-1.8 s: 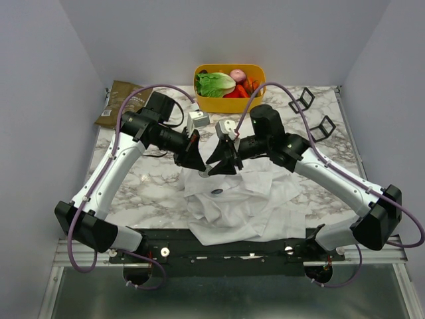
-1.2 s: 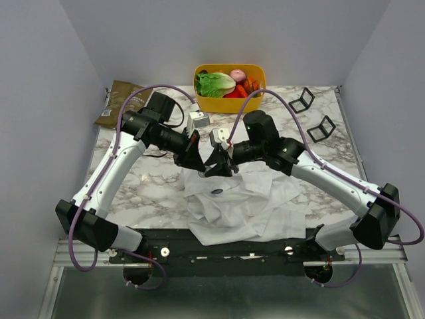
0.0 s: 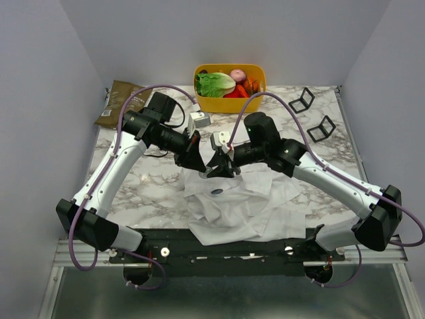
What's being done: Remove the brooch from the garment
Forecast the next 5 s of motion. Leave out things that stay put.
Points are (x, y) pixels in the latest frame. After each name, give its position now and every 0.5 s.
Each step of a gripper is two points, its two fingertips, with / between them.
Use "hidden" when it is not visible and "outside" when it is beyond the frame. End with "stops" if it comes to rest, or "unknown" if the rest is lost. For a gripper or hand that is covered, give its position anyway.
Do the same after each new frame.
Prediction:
round silver and gold brooch: (205, 173) (205, 173) (203, 172) (202, 171) (201, 170) (201, 169) (201, 168) (200, 166) (200, 165) (205, 170) (205, 174)
robot's right gripper: (207, 176)/(205, 168) (206, 174)/(205, 166) (205, 170)/(205, 168) (203, 168)/(203, 166) (203, 169)/(203, 166) (203, 166)/(203, 164) (203, 164)/(203, 163) (201, 163)/(202, 157) (201, 162)/(202, 158) (209, 162)/(213, 142) (235, 147)/(243, 125)

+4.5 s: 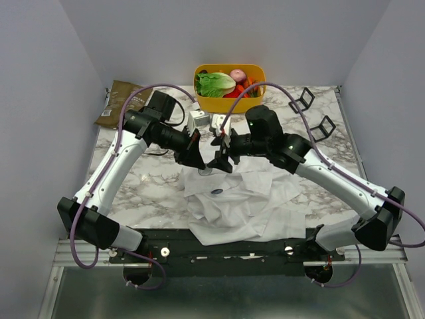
round silver and gold brooch: (205, 170) (205, 174) (203, 176) (198, 178) (194, 175) (194, 171) (193, 170) (191, 167) stops
robot's left gripper: (205, 167)/(205, 167) (205, 171)/(205, 171) (201, 172)/(201, 172) (196, 176)/(196, 176) (192, 170)/(192, 170) (192, 167)/(192, 167) (191, 167)/(191, 167) (189, 164)/(189, 164) stops
robot's right gripper: (208, 164)/(211, 144) (234, 146)/(243, 125) (240, 156)/(247, 131) (228, 168)/(227, 151) (217, 172)/(214, 162) (210, 179)/(207, 170) (200, 182)/(198, 177) (206, 184)/(203, 174) (197, 180)/(196, 171) (193, 178)/(192, 173) (195, 165)/(195, 162)

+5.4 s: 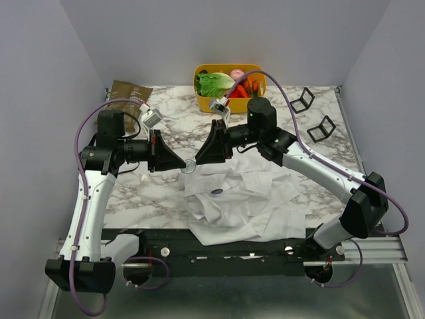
round silver and gold brooch: (188, 166) (188, 166) (188, 166) (220, 153) (252, 139) hidden hidden hidden hidden hidden hidden
robot's left gripper: (186, 163)/(186, 163) (186, 163)/(186, 163) (186, 163)/(186, 163) (182, 155)/(187, 164) (162, 139)/(179, 147) (158, 150)/(175, 157) stops
robot's right gripper: (196, 163)/(195, 159) (194, 164)/(193, 161) (191, 166)/(191, 166) (197, 163)/(197, 163) (273, 140)/(273, 140) (316, 145)/(316, 145) (317, 120)/(317, 120) (320, 125)/(320, 125) stops

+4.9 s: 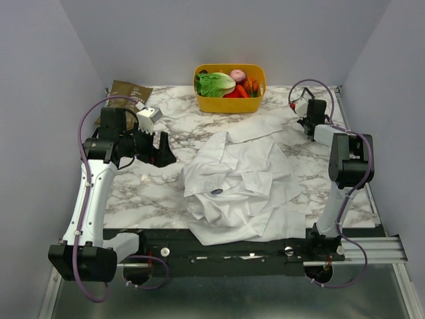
robot's left gripper: (159, 151)/(176, 159) (159, 151)/(176, 159) (159, 151)/(176, 159) (159, 152)/(176, 160) (158, 152)/(176, 160) (159, 153)/(176, 161) (158, 152)/(176, 161) (160, 153)/(177, 161) (189, 154)/(202, 171) (211, 160)/(220, 178) (223, 183)/(225, 194)
robot's right gripper: (318, 127)/(318, 127) (319, 125)/(319, 125) (319, 127)/(319, 127) (316, 132)/(322, 128) (314, 134)/(324, 127) (313, 132)/(326, 123) (311, 113)/(327, 104) (296, 125)/(312, 112) (291, 157)/(304, 142) (282, 164)/(295, 151) (280, 165)/(292, 152)

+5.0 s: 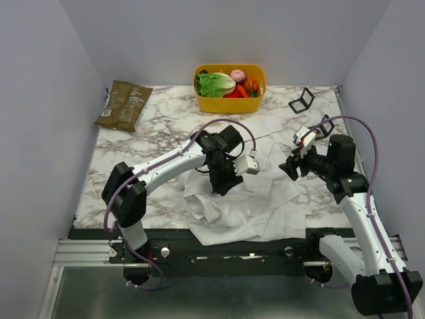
round dark blue brooch: (217, 191) (219, 190) (220, 188) (239, 182) (249, 186) (253, 187) (251, 181) (249, 181) (247, 183) stops
robot's left gripper: (223, 185)/(224, 195) (219, 186)/(220, 193) (219, 189)/(219, 189) (252, 178)/(252, 178) (255, 184)/(255, 184) (255, 185)/(255, 185) (251, 175)/(251, 175) (251, 178)/(251, 178) (250, 178)/(250, 178) (250, 179)/(250, 179) (246, 161)/(248, 170)
robot's right gripper: (280, 165)/(291, 152) (279, 165)/(291, 152) (278, 167)/(288, 154) (275, 170)/(280, 151) (259, 198)/(258, 181) (259, 186)/(259, 173) (257, 191)/(256, 180) (254, 185)/(253, 176) (252, 181)/(251, 175) (251, 177)/(251, 177) (248, 174)/(248, 174)

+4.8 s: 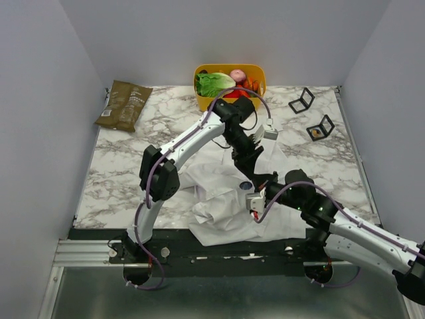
robot's left gripper: (251, 170)/(252, 178) (236, 160)/(239, 171) (238, 183)/(240, 201) (241, 167)/(244, 187) (243, 173)/(244, 194) (243, 178)/(242, 200) (251, 177)/(248, 198) (246, 174)/(243, 194) (244, 176)/(242, 189) (247, 157)/(248, 172) (248, 180)/(248, 193)
robot's right gripper: (249, 175)/(249, 175) (252, 176)/(252, 176) (273, 164)/(278, 154) (282, 160)/(289, 150) (296, 157)/(306, 148) (297, 157)/(307, 147) (297, 157)/(307, 147) (298, 157)/(308, 147) (298, 157)/(308, 147) (286, 170)/(291, 156) (270, 185)/(271, 171)

